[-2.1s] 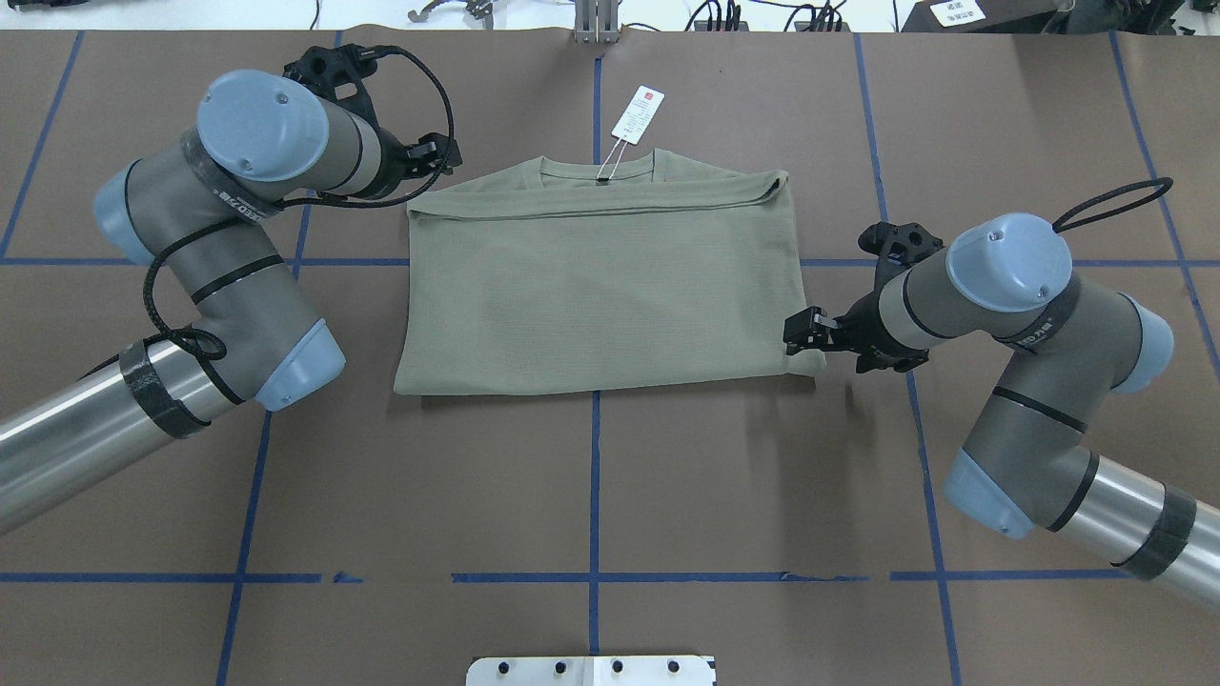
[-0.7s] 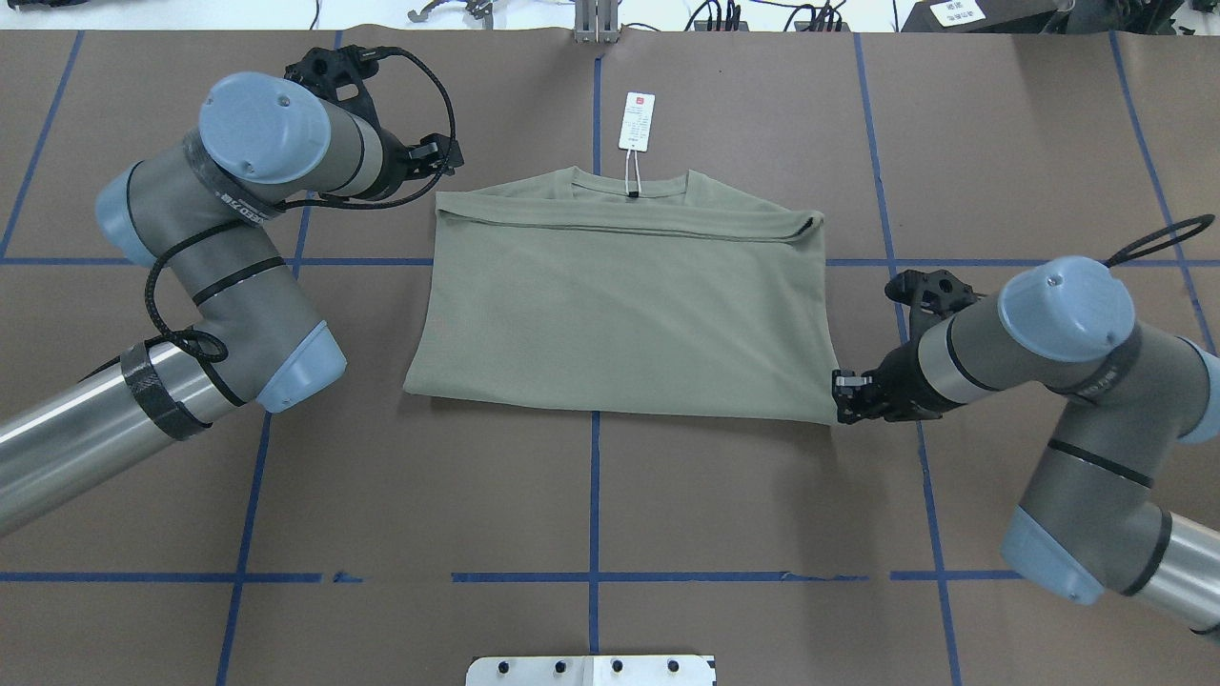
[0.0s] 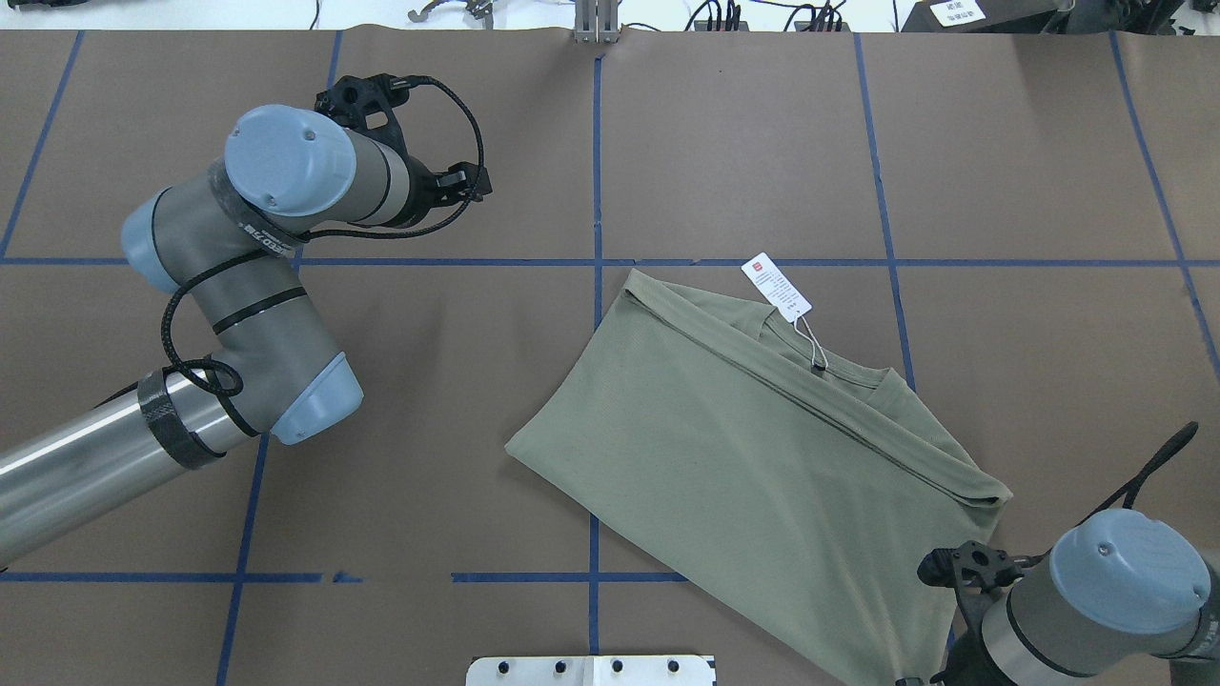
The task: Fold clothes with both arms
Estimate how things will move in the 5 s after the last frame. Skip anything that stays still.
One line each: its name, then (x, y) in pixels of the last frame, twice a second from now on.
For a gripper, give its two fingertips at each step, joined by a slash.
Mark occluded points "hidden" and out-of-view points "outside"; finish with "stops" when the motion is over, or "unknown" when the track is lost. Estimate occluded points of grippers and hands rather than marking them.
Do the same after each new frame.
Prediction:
olive green shirt: (770, 475) (770, 475) (770, 475) (770, 475) (770, 475) (770, 475) (761, 468) (722, 446) (658, 392) (616, 336) (603, 305)
robot's left gripper: (409, 212)/(476, 194) (426, 233)/(492, 216) (466, 346)/(532, 323) (497, 435)/(562, 406) (502, 461)/(565, 432) (514, 457)/(555, 439) (526, 424)/(531, 421) (496, 360)/(501, 358) (468, 243)/(473, 241) (489, 145)/(494, 144) (512, 107)/(518, 106)
robot's right gripper: outside (876, 682)/(938, 684) (845, 481)/(915, 501) (841, 392)/(907, 417) stops

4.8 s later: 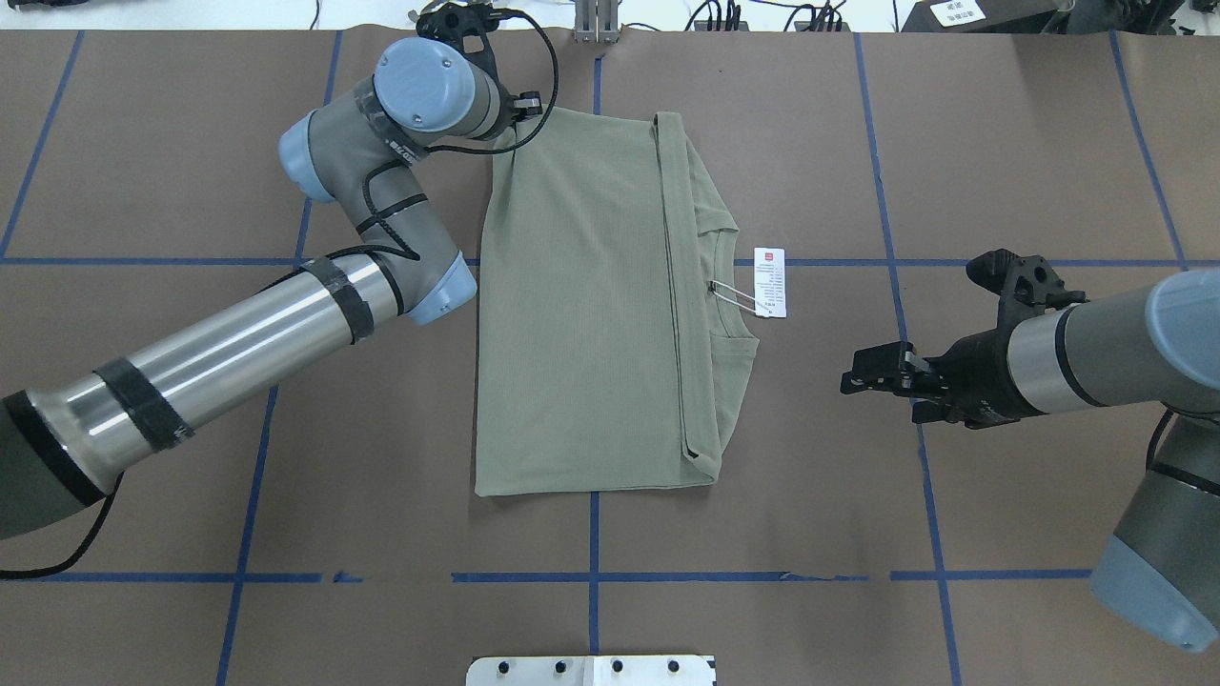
robot's left gripper: (509, 114)/(514, 113) (492, 101)/(531, 96) (440, 117)/(502, 110) (369, 163)/(434, 161) (327, 188)/(395, 192) (328, 190)/(395, 195) (333, 187)/(400, 192) (336, 185)/(404, 190) (343, 182)/(410, 187) stops
robot's right gripper: (843, 386)/(908, 413) (838, 383)/(903, 410) (803, 364)/(872, 386) (711, 377)/(789, 384) (644, 432)/(720, 427) (652, 438)/(724, 425) (669, 446)/(740, 432) (678, 448)/(749, 434) (721, 438)/(792, 423) (764, 428)/(838, 412) (696, 392)/(767, 374)

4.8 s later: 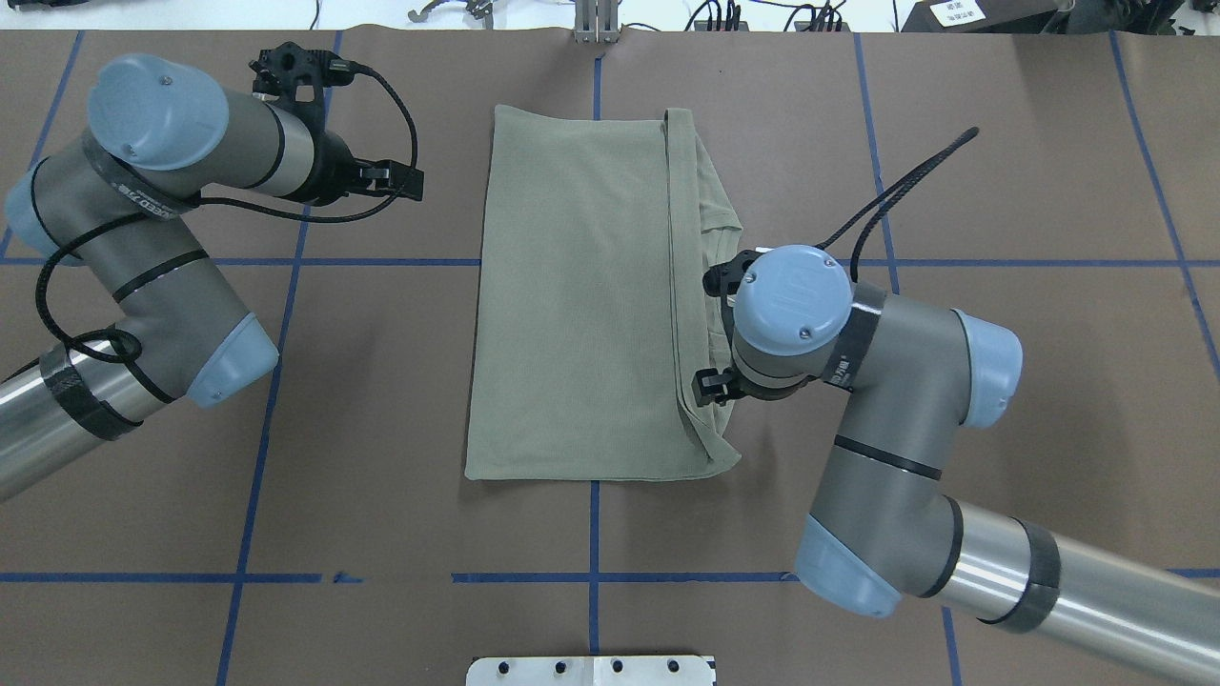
robot's right gripper: (718, 398)/(791, 380) (673, 398)/(742, 379) (682, 415)/(749, 396) (708, 412)/(776, 394) (768, 417)/(838, 398) (728, 366)/(798, 348) (677, 328)/(743, 311) (686, 313)/(750, 296) (715, 303)/(778, 286) (767, 271)/(831, 250) (708, 222)/(770, 201)

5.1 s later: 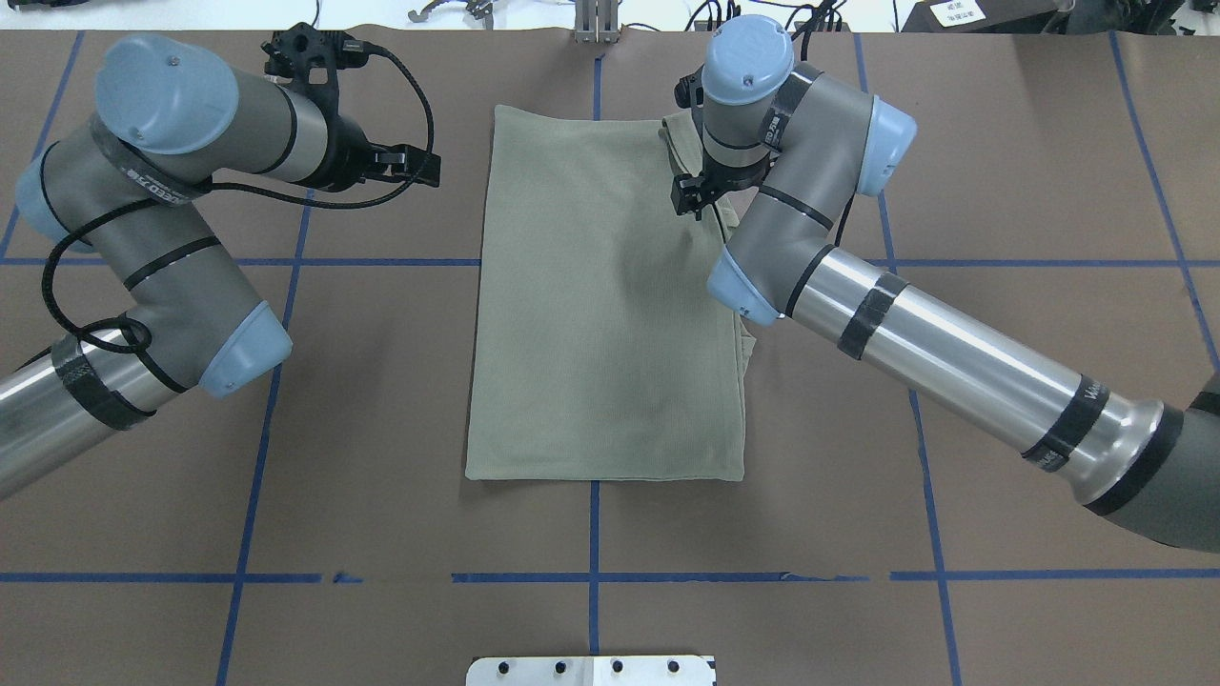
robot's left gripper: (367, 174)/(435, 177) (366, 172)/(434, 176) (367, 172)/(434, 176) (369, 171)/(437, 175) (378, 178)/(446, 179) (429, 287)/(495, 271) (426, 417)/(489, 387) (466, 485)/(527, 453) (478, 471)/(532, 443) (472, 465)/(525, 437) (455, 474)/(512, 446)
robot's right gripper: (698, 216)/(759, 196) (681, 201)/(740, 180) (690, 195)/(748, 174) (722, 173)/(780, 150) (719, 166)/(778, 145) (733, 208)/(797, 190) (729, 261)/(798, 252) (729, 269)/(798, 261) stops

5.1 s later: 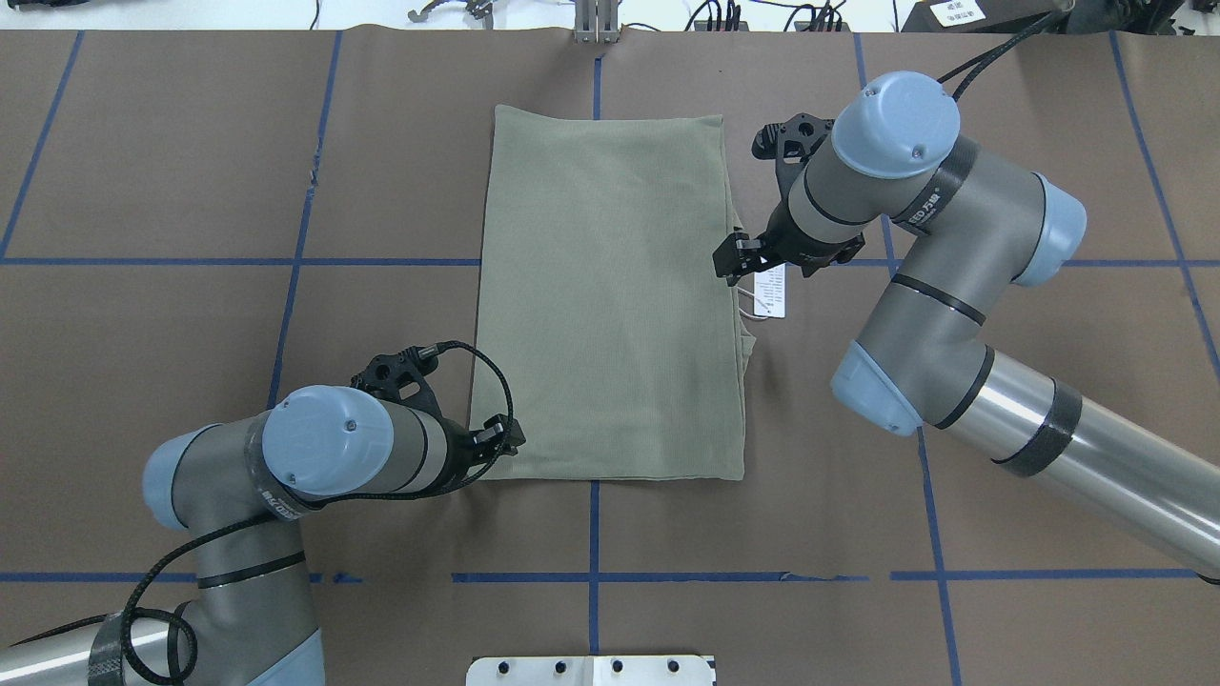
robot's left gripper: (456, 475)/(512, 447) (465, 472)/(515, 447) (486, 465)/(508, 454) (503, 470)/(506, 469) stops
robot's right gripper: (730, 280)/(799, 272) (733, 282)/(801, 274) (734, 284)/(803, 276) (731, 289)/(800, 282) (684, 344)/(754, 353) (667, 427)/(734, 459) (687, 462)/(750, 500) (687, 463)/(751, 501) (690, 467)/(747, 501) (705, 480)/(715, 486) (703, 472)/(705, 473)

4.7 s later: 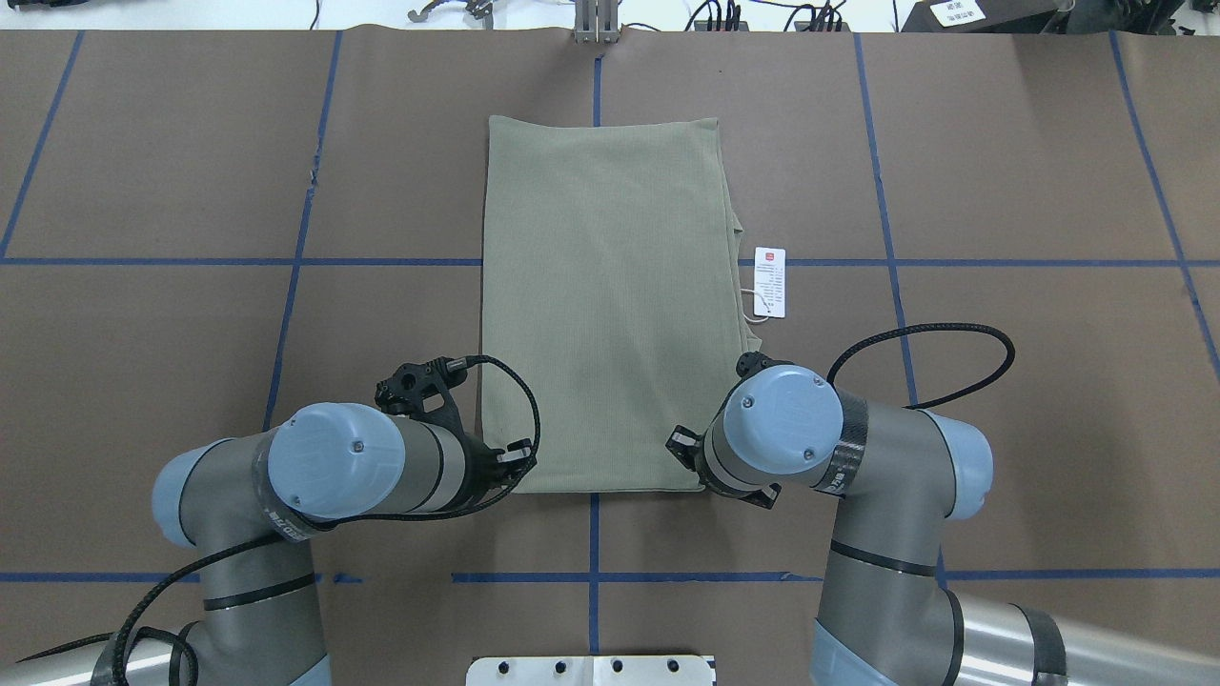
olive green shirt: (610, 311) (610, 320) (604, 366) (597, 404) (596, 390) (596, 354) (594, 338) (593, 323) stops
robot's left gripper: (510, 475)/(514, 474) (512, 477)/(515, 475) (517, 547)/(521, 546) (504, 594)/(508, 593) (499, 459)/(503, 457) (481, 324)/(484, 322) (485, 274)/(489, 273) (487, 242)/(490, 241) (487, 228)/(491, 227) (461, 212)/(489, 199) (421, 191)/(482, 168)
robot's right gripper: (706, 479)/(708, 480) (703, 469)/(705, 471) (711, 504)/(713, 505) (713, 539)/(715, 541) (694, 418)/(696, 419) (691, 283)/(693, 285) (664, 228)/(666, 229) (657, 234)/(658, 235) (650, 238)/(651, 239) (634, 216)/(664, 238) (617, 201)/(675, 242)

